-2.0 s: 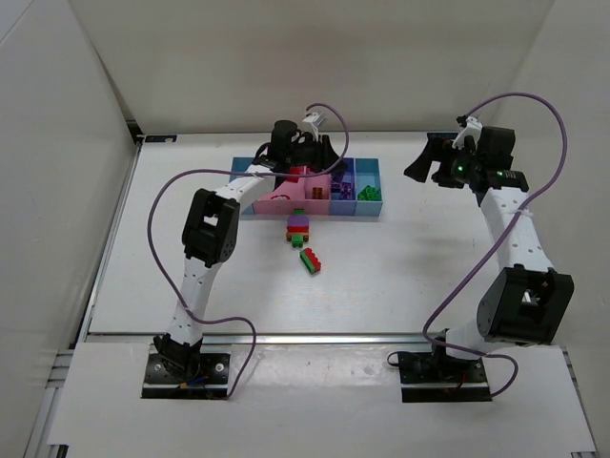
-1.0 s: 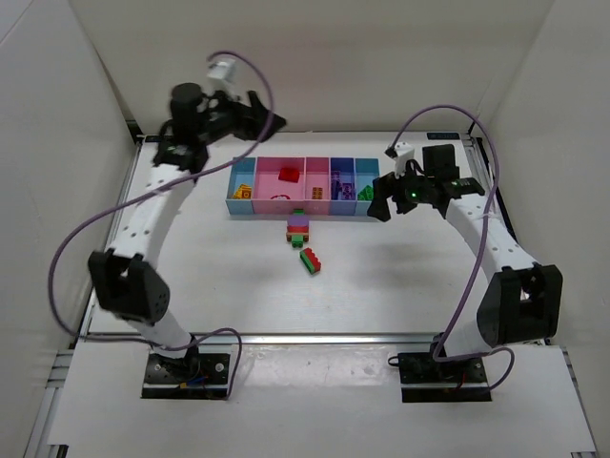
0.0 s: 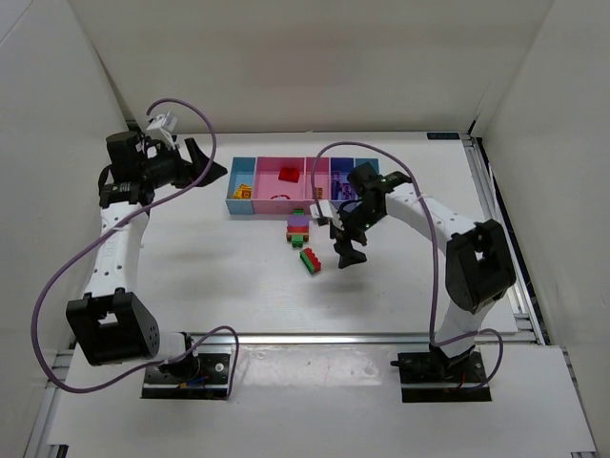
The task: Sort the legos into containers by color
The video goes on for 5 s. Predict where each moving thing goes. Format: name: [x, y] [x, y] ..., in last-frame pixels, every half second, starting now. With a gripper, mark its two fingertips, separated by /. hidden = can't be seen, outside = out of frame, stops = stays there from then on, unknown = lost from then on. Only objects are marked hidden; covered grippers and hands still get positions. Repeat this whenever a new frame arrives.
long red lego brick: [313, 259] [313, 259] [313, 259] [313, 259] [313, 259] [313, 259] [310, 254] [307, 249] [300, 231] [289, 215] [277, 209]
long green lego brick: [308, 261] [308, 261] [308, 261] [308, 261] [308, 261] [308, 261] [305, 257] [302, 251] [293, 232] [283, 215] [272, 208]
robot's left gripper: [205, 169]/[225, 169] [207, 173]/[226, 171] [208, 175]/[228, 172] [209, 177]/[228, 173] [209, 178]/[228, 174] [209, 178]/[228, 173] [209, 178]/[228, 173] [210, 179]/[228, 174] [228, 212]/[239, 202] [245, 210]/[254, 203] [261, 204]/[270, 197]
robot's right gripper: [339, 266]/[331, 240] [332, 263]/[316, 236] [322, 264]/[304, 239] [321, 269]/[304, 244] [322, 273]/[306, 250] [320, 272]/[306, 250] [317, 270]/[306, 252] [316, 268]/[306, 251] [301, 237]/[298, 216] [288, 217]/[292, 197] [276, 221]/[279, 199]

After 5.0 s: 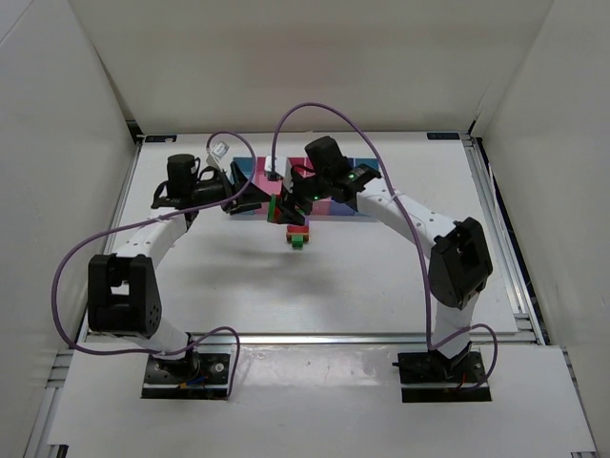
long red lego brick: [277, 209] [275, 205] [276, 208] [276, 208] [276, 207] [285, 211] [288, 207] [276, 202] [270, 205] stops
long green lego brick: [272, 208] [269, 204] [271, 208] [271, 208] [270, 207] [279, 210] [282, 207] [271, 202] [264, 205] stops
robot's left gripper: [261, 204]/[270, 197] [268, 206]/[275, 202] [268, 205]/[276, 200] [269, 204]/[274, 201] [269, 204]/[273, 201] [257, 201]/[260, 198] [248, 198]/[255, 192] [254, 200]/[260, 193] [256, 200]/[261, 193] [262, 200]/[266, 196] [262, 199]/[265, 196]
robot's right gripper: [276, 220]/[279, 199] [273, 216]/[276, 195] [275, 219]/[277, 198] [276, 220]/[278, 198] [276, 219]/[278, 197] [279, 223]/[281, 200] [290, 224]/[293, 203] [274, 217]/[276, 194] [269, 219]/[270, 196] [265, 216]/[266, 193] [265, 215]/[267, 193]

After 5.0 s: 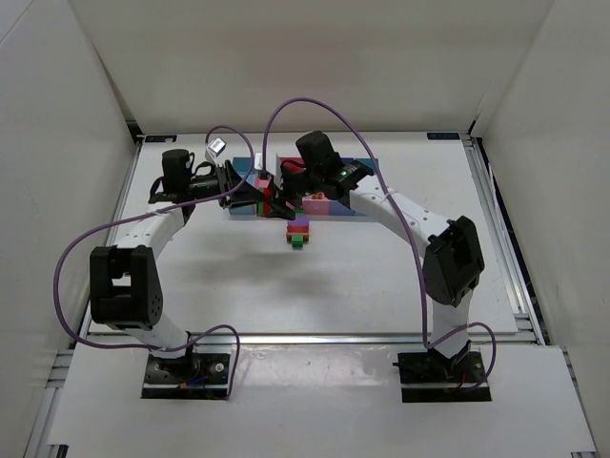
long red lego brick: [266, 203] [269, 204] [272, 204] [288, 208] [308, 196] [295, 178] [289, 183] stops
long green lego brick: [260, 203] [263, 204] [264, 204] [253, 197] [243, 192] [232, 192] [230, 192] [254, 176] [311, 172] [359, 175] [370, 169]
robot's left gripper: [262, 199]/[265, 196] [263, 200]/[266, 196] [265, 200]/[267, 197] [251, 192]/[254, 189] [246, 189]/[250, 186] [231, 189]/[235, 186] [228, 189]/[232, 186] [244, 172]/[249, 170] [314, 166]/[320, 166] [359, 171]/[365, 173] [374, 162]/[380, 166]
robot's right gripper: [265, 215]/[267, 193] [269, 216]/[270, 193] [272, 216]/[273, 193] [292, 220]/[295, 198] [314, 211]/[319, 191] [289, 187]/[296, 169] [282, 199]/[292, 178] [309, 172]/[327, 150] [401, 156]/[430, 148] [411, 166]/[440, 161] [421, 168]/[450, 166]

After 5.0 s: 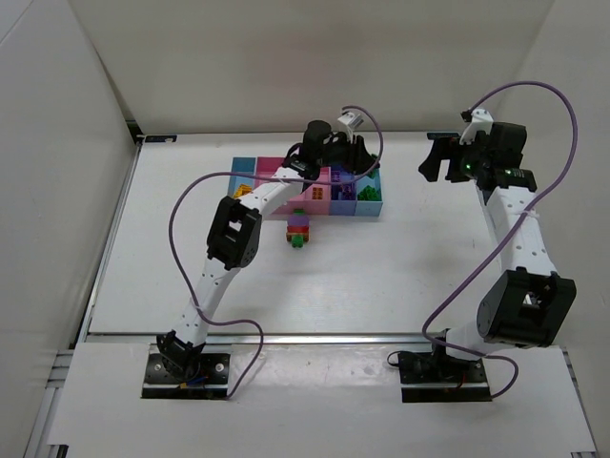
robot's left gripper: [374, 161]/[380, 165] [366, 160]/[379, 169] [337, 120]/[353, 126] [218, 106]/[236, 106] [225, 156]/[237, 152] [209, 180]/[226, 176] [206, 195]/[224, 190] [206, 196]/[222, 189] [221, 200]/[238, 195] [275, 218]/[300, 218] [286, 218]/[314, 217]
robot's right gripper: [421, 168]/[450, 166] [420, 168]/[449, 166] [387, 203]/[406, 188] [343, 246]/[332, 216] [316, 241]/[306, 226] [297, 249]/[300, 239] [322, 264]/[309, 242] [309, 257]/[294, 241] [292, 235]/[292, 217] [364, 199]/[382, 195] [382, 199]/[401, 198]

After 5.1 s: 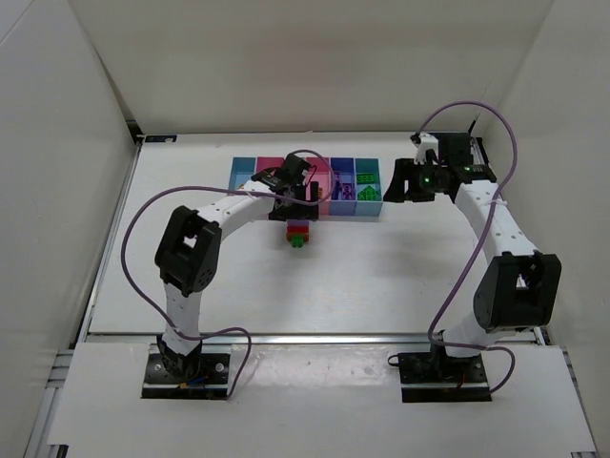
multicolored lego stack: [297, 231] [297, 231] [297, 231] [297, 232] [295, 228] [293, 219] [288, 216] [282, 215] [278, 215] [281, 216] [283, 217]
robot's left gripper: [286, 219]/[314, 219] [287, 220]/[313, 219] [286, 221]/[312, 220] [288, 224]/[309, 223] [298, 208]/[318, 209] [298, 201]/[307, 202] [285, 205]/[300, 214] [275, 199]/[292, 211] [280, 198]/[297, 211] stops
robot's right gripper: [385, 198]/[403, 197] [388, 197]/[406, 196] [388, 197]/[405, 196] [389, 197]/[406, 196] [372, 207]/[388, 203] [358, 190]/[369, 184] [322, 178]/[333, 174] [305, 197]/[316, 194] [299, 194]/[309, 193] [292, 191]/[300, 191] [291, 192]/[297, 192]

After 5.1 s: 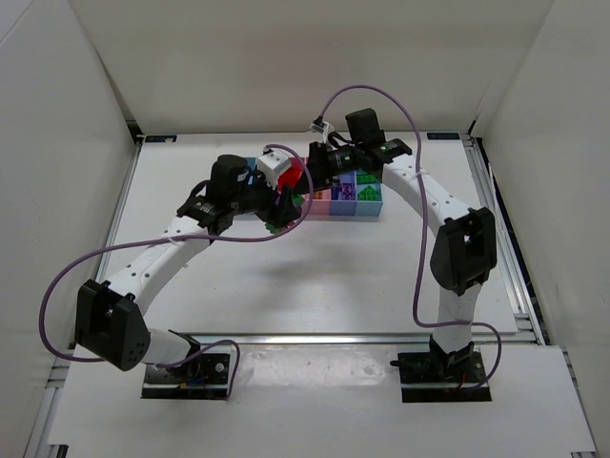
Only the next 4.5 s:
multicolored lego stack: [283, 217] [283, 217] [282, 219] [281, 221] [281, 221] [280, 217] [271, 205] [255, 189] [239, 180] [223, 177]
small green lego brick: [298, 200] [298, 200] [307, 184] [318, 166] [345, 164] [366, 178] [368, 189] [369, 191] [369, 191] hidden
robot's left gripper: [284, 200]/[300, 213] [284, 198]/[300, 211] [283, 197]/[299, 211] [283, 200]/[299, 214] [282, 204]/[298, 218] [280, 199]/[297, 211] [278, 192]/[296, 204] [250, 174]/[269, 173] [226, 168]/[245, 159] [199, 173]/[216, 158]
robot's right gripper: [292, 192]/[297, 192] [291, 195]/[297, 196] [292, 197]/[296, 198] [310, 173]/[315, 174] [343, 167]/[350, 166] [363, 180]/[372, 177] [363, 193]/[379, 188] [346, 180]/[362, 175] [275, 196]/[290, 189] [252, 186]/[267, 183]

